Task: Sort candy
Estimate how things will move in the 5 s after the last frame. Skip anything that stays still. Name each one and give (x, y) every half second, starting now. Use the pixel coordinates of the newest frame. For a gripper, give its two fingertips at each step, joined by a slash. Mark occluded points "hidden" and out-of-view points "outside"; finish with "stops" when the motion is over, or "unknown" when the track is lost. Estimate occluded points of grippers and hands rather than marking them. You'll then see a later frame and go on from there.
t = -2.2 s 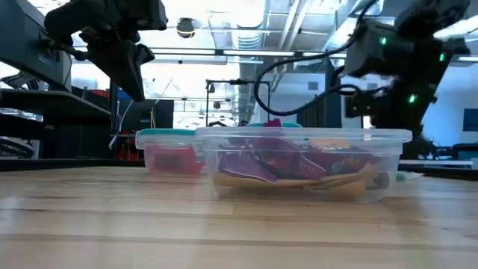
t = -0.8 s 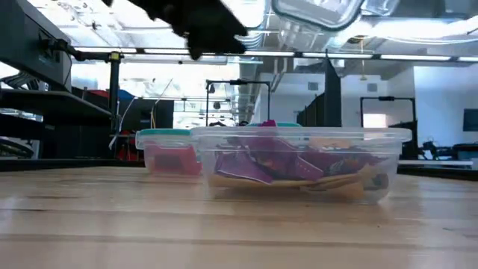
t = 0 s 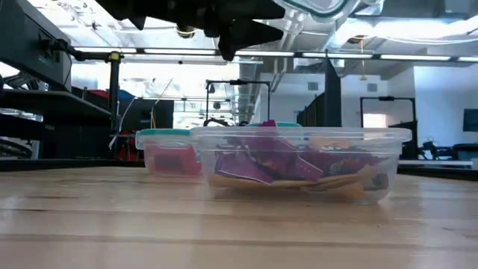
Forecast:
clear tub of purple candy: (300, 164) (300, 164) (300, 164) (300, 164) (299, 164) (290, 163) (282, 161) stops
clear lid with teal rim: (321, 2) (320, 2) (272, 50) (225, 98) (195, 131) (238, 106) (281, 81) (284, 91) (287, 93) (283, 104) (276, 122)
left gripper: (283, 35)/(285, 12) (285, 28)/(287, 10) (228, 52)/(234, 37) (172, 75)/(181, 64) (134, 89)/(145, 81) (172, 65)/(180, 56) (209, 42)/(215, 30) (212, 53)/(216, 43) (210, 67)/(215, 60) (181, 84)/(195, 79) (135, 104)/(164, 100)
right gripper: outside outside outside outside (380, 14)/(387, 3) (403, 22)/(412, 12) (426, 29)/(436, 21) (424, 31)/(435, 25) (424, 31)/(434, 26) (417, 33)/(426, 28) (406, 37)/(415, 32)

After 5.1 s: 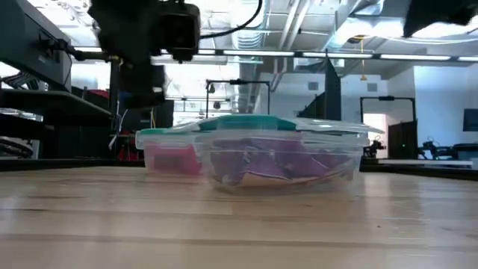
clear tub of purple candy: (280, 161) (280, 161) (296, 161) (313, 162) (330, 163) (332, 163) (329, 163) (290, 162) (290, 162) (281, 162) (262, 151)
clear lid with teal rim: (275, 125) (275, 125) (293, 126) (311, 127) (330, 128) (332, 128) (329, 128) (290, 125) (290, 124) (281, 123) (264, 102)
left gripper: (128, 107)/(160, 102) (154, 98)/(193, 96) (163, 100)/(193, 97) (172, 102)/(189, 98) (181, 104)/(186, 99) (177, 107)/(182, 103) (173, 111)/(178, 106) (167, 115)/(173, 111) (162, 122)/(168, 117) (161, 127)/(166, 123) (150, 125)/(156, 120)
right gripper: (404, 37)/(413, 32) (331, 98)/(339, 95) (342, 104)/(349, 102) (360, 107)/(366, 104) (378, 110)/(383, 107) (392, 146)/(397, 142) (404, 182)/(409, 177) outside (327, 122)/(334, 120) (281, 86)/(287, 89) (258, 91)/(265, 93)

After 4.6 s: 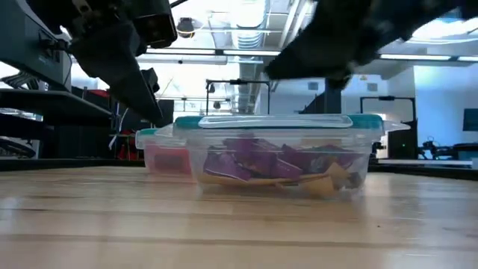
clear tub of purple candy: (278, 161) (256, 147) (259, 163) (260, 163) (260, 164) (261, 164) (262, 164) (278, 164) (288, 164) (288, 163) (300, 163)
clear lid with teal rim: (278, 123) (258, 95) (261, 118) (258, 117) (256, 116) (254, 116) (257, 116) (276, 119) (288, 120) (287, 119) (299, 120)
left gripper: (161, 129)/(166, 124) (146, 124)/(153, 119) (153, 100)/(158, 96) (120, 119)/(126, 114) (86, 137)/(94, 132) (66, 155)/(76, 149) (112, 159)/(121, 153) (137, 155)/(146, 149) (136, 131)/(144, 126) (134, 115)/(140, 111) (148, 125)/(154, 121)
right gripper: (264, 72)/(270, 78) (255, 97)/(263, 99) (222, 80)/(228, 87) (245, 78)/(251, 85) (269, 77)/(274, 83) (288, 74)/(293, 80) (288, 70)/(293, 75) (288, 68)/(293, 73) (258, 59)/(264, 65) (221, 84)/(228, 89) (225, 119)/(232, 122)

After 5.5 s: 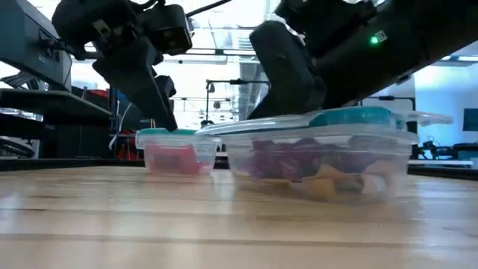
clear tub of purple candy: (320, 164) (330, 164) (339, 164) (339, 164) (339, 164) (339, 164) (340, 164) (341, 164) (341, 164) (337, 163) (330, 163)
clear lid with teal rim: (317, 123) (328, 125) (336, 126) (336, 126) (338, 125) (339, 125) (344, 125) (351, 126) (351, 126) (347, 126) (338, 128)
left gripper: (171, 132)/(177, 129) (181, 139)/(187, 135) (195, 146)/(202, 138) (216, 151)/(228, 129) (209, 156)/(219, 134) (202, 160)/(210, 139) (220, 158)/(230, 137) (239, 156)/(252, 138) (226, 161)/(237, 149) (234, 155)/(249, 149) (234, 157)/(251, 151)
right gripper: (240, 126)/(248, 128) (326, 122)/(333, 122) (396, 127)/(405, 125) (408, 156)/(417, 155) (411, 165)/(418, 162) (414, 174)/(420, 170) (416, 179)/(422, 174) (418, 178)/(424, 173) (418, 177)/(424, 172) (411, 177)/(417, 172) (398, 179)/(404, 173)

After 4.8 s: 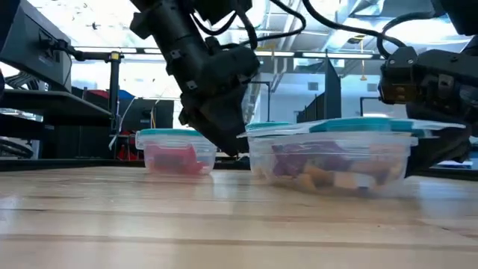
clear lid with teal rim: (341, 128) (335, 129) (335, 130) (334, 129) (333, 128) (326, 129) (321, 129) (306, 130) stops
left gripper: (233, 157)/(252, 150) (235, 157)/(250, 152) (220, 132)/(235, 132) (228, 138)/(243, 135) (236, 144)/(251, 138) (220, 144)/(231, 139) (191, 137)/(199, 133) (187, 138)/(196, 134) (209, 147)/(216, 142) (229, 141)/(240, 134) (236, 134)/(244, 126)
right gripper: (400, 179)/(407, 173) (395, 179)/(400, 173) (395, 182)/(400, 176) (395, 182)/(400, 176) (394, 182)/(400, 176) (392, 173)/(399, 168) (390, 155)/(398, 152) (390, 148)/(398, 146) (417, 175)/(426, 174) (402, 188)/(409, 188) (381, 175)/(386, 173)

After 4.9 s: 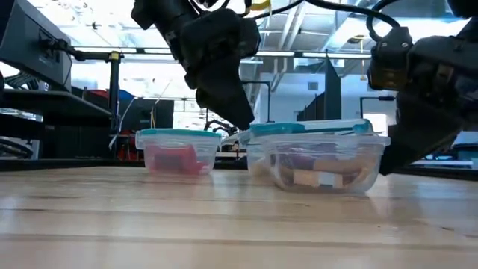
clear tub of purple candy: (324, 162) (324, 162) (324, 162) (326, 162) (326, 162) (326, 162) (323, 162) (315, 162) (311, 162) (313, 162) (316, 163)
clear lid with teal rim: (308, 130) (308, 130) (308, 130) (320, 130) (320, 130) (320, 130) (318, 129) (310, 126) (307, 125) (306, 124) (303, 121)
left gripper: (244, 132)/(253, 121) (219, 146)/(225, 142) (217, 161)/(222, 156) (223, 155)/(230, 150) (211, 158)/(220, 155) stops
right gripper: (381, 175)/(386, 173) (381, 175)/(386, 173) (381, 175)/(386, 173) (381, 175)/(386, 173) (426, 174)/(435, 173) (357, 142)/(366, 142) (338, 150)/(347, 150) (342, 154)/(352, 153) (350, 143)/(360, 142) (355, 136)/(365, 134) (360, 140)/(370, 138)

